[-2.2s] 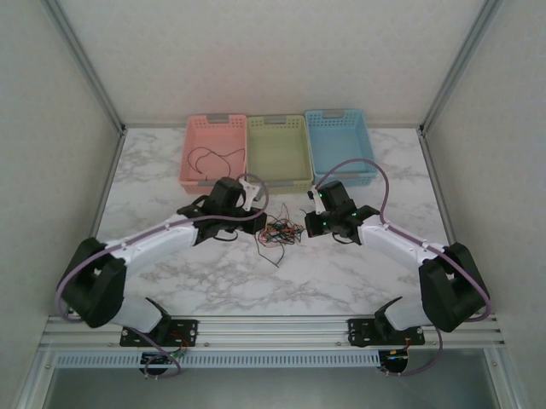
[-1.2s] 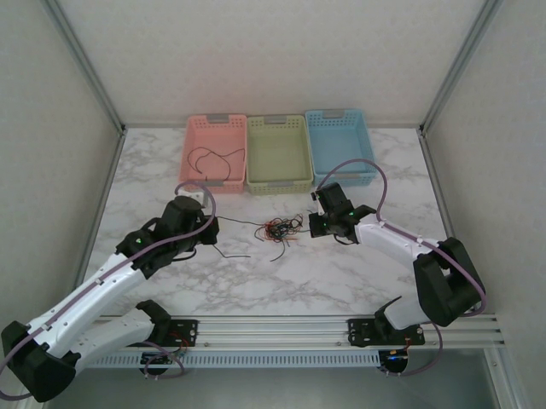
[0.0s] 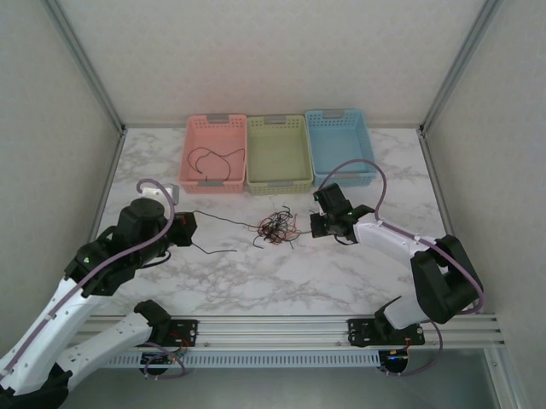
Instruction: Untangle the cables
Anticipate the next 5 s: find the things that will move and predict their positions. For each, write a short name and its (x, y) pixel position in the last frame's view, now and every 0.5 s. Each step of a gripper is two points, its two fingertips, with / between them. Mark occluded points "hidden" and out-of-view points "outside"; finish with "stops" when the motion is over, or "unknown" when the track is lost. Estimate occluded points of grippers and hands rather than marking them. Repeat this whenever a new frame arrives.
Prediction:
black cable: (230, 228) (224, 226) (204, 218) (142, 211) (167, 208) (181, 181) (196, 141) (201, 149) (206, 157) (209, 163) (210, 160)
orange cable: (276, 230) (283, 232) (288, 232) (293, 228) stops
long black cable: (278, 226) (284, 228) (288, 229) (293, 227) stops
robot's left gripper: (188, 214)/(189, 214) (176, 211)/(177, 211) (157, 203)/(157, 203) (128, 202)/(128, 202) (148, 195)/(149, 194) (171, 155)/(172, 155) (179, 107)/(179, 107) (188, 105)/(188, 104) (200, 130)/(200, 130) (197, 146)/(211, 141) (189, 135)/(196, 133)

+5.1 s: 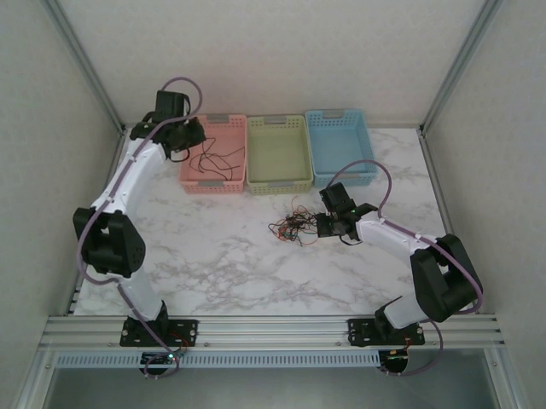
black cable: (211, 159) (210, 165) (207, 171) stops
dark green cable: (302, 228) (302, 228) (302, 228) (302, 228) (298, 228) (285, 232) (282, 233) (282, 233) (285, 231) (295, 228) (301, 228)
orange cable: (293, 226) (293, 226) (293, 226) (293, 226) (286, 228) (271, 233) (268, 235) (267, 236) (264, 229) (262, 225) (258, 224)
long black cable: (294, 225) (294, 225) (294, 225) (294, 225) (288, 226) (274, 231) (270, 233) (268, 234) (263, 229) (254, 234) (251, 233)
robot's left gripper: (194, 135)/(196, 134) (208, 147)/(208, 147) (201, 178)/(201, 178) (190, 142)/(192, 141) (230, 206)/(238, 204) (237, 225)/(253, 224) (249, 214)/(263, 213) (259, 214)/(261, 214) (226, 207)/(227, 207) (194, 215)/(194, 215) (180, 215)/(181, 215)
robot's right gripper: (324, 224)/(324, 224) (324, 223)/(324, 223) (324, 224)/(324, 224) (324, 224)/(324, 224) (315, 224)/(315, 224) (295, 233)/(295, 233) (291, 231)/(291, 231) (292, 230)/(292, 230) (304, 225)/(304, 225) (321, 222)/(322, 222) (330, 222)/(331, 222)

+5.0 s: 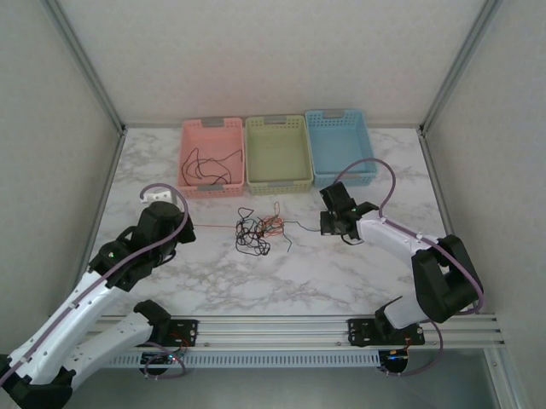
dark green cable: (301, 228) (308, 224) (311, 225) (315, 218) (309, 204) (293, 198) (297, 199) (305, 201) (314, 202) (322, 194) (296, 203)
orange cable: (258, 224) (249, 219) (250, 235) (255, 238) (259, 235) (257, 235) (259, 236) (262, 237) (265, 238) (277, 235) (276, 236)
long black cable: (251, 233) (243, 228) (244, 233) (249, 236) (253, 237) (251, 238) (253, 239) (256, 239) (260, 239) (270, 235) (270, 238)
robot's left gripper: (180, 215)/(181, 215) (166, 211)/(167, 211) (168, 212)/(168, 212) (177, 218)/(177, 218) (192, 231)/(193, 231) (204, 233)/(204, 233) stops
robot's right gripper: (330, 222)/(331, 222) (340, 223)/(341, 223) (344, 223)/(345, 223) (349, 216)/(349, 216) (335, 198)/(336, 198) (314, 194)/(314, 194) (302, 190)/(302, 190) (321, 193)/(321, 193) (335, 193)/(335, 193) (346, 188)/(347, 188) (320, 196)/(321, 196)

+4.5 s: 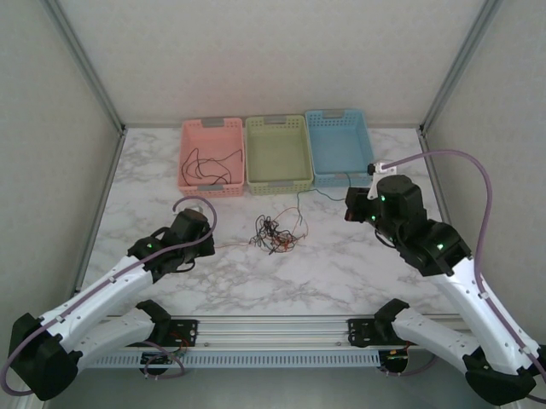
dark green cable: (322, 194) (296, 203) (310, 189) (339, 157) (347, 146) (337, 153) (336, 157) stops
robot's right gripper: (347, 188)/(347, 188) (320, 196)/(321, 196) (331, 186)/(331, 186) (362, 153)/(362, 153) (362, 130)/(363, 130) (345, 135)/(357, 146) (334, 161)/(344, 171) (289, 223)/(301, 226) (281, 234)/(299, 228) (271, 234)/(286, 223) (272, 236)/(283, 227)

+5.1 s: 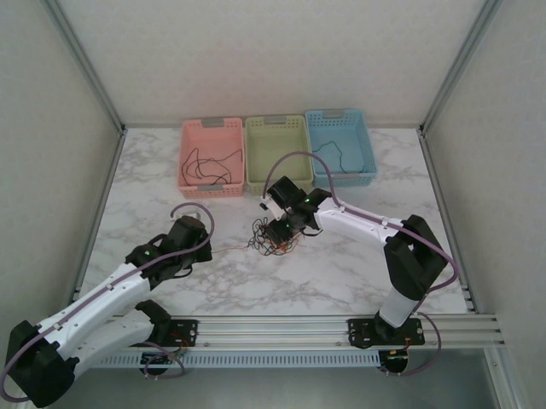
orange cable: (276, 239) (270, 242) (264, 241) (249, 253) (222, 283) (224, 283) (224, 283) (224, 283) (224, 283) (224, 281) (230, 272)
long black cable: (270, 238) (265, 231) (261, 227) (248, 237) (220, 256) (224, 256) (224, 256) (224, 255) (225, 254) (228, 252) (242, 244)
robot's left gripper: (202, 242)/(202, 242) (201, 241)/(201, 241) (183, 235)/(183, 235) (160, 229)/(160, 229) (164, 229)/(164, 229) (171, 229)/(171, 229) stops
robot's right gripper: (271, 234)/(280, 227) (272, 230)/(273, 229) (280, 224)/(280, 224) (325, 216)/(325, 216) (303, 221)/(305, 221) (239, 240)/(251, 236) (223, 248)/(233, 241) (232, 243)/(234, 241) (230, 239)/(239, 232) (232, 234)/(232, 233) (280, 207)/(281, 207)

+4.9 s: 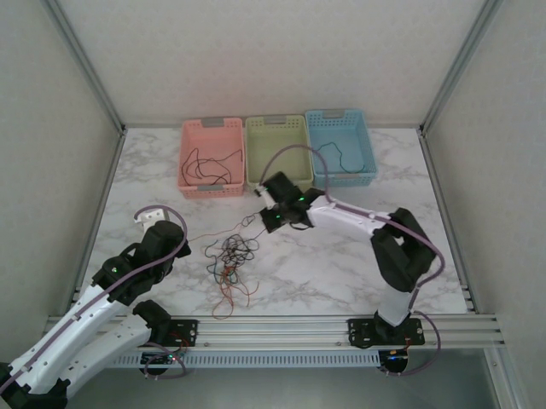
orange cable: (227, 274) (244, 262) (262, 248) (279, 233) (262, 238) (280, 245) (292, 251) (293, 252) (291, 254) stops
long black cable: (237, 247) (263, 232) (292, 219) (323, 213) (315, 222) (316, 239) (317, 244) stops
robot's left gripper: (173, 231)/(173, 231) (173, 232)/(173, 231) (162, 230)/(162, 230) (116, 220)/(116, 220) (74, 223)/(74, 223) (131, 218)/(131, 218) (206, 238)/(206, 238) (198, 243)/(218, 240) (251, 232)/(271, 234) (268, 238)/(283, 242) (271, 242)/(272, 242)
robot's right gripper: (264, 217)/(264, 217) (315, 197)/(315, 197) (338, 162)/(338, 162) (397, 162)/(397, 162) (397, 186)/(398, 187) (372, 201)/(373, 201) (361, 210)/(362, 210) stops

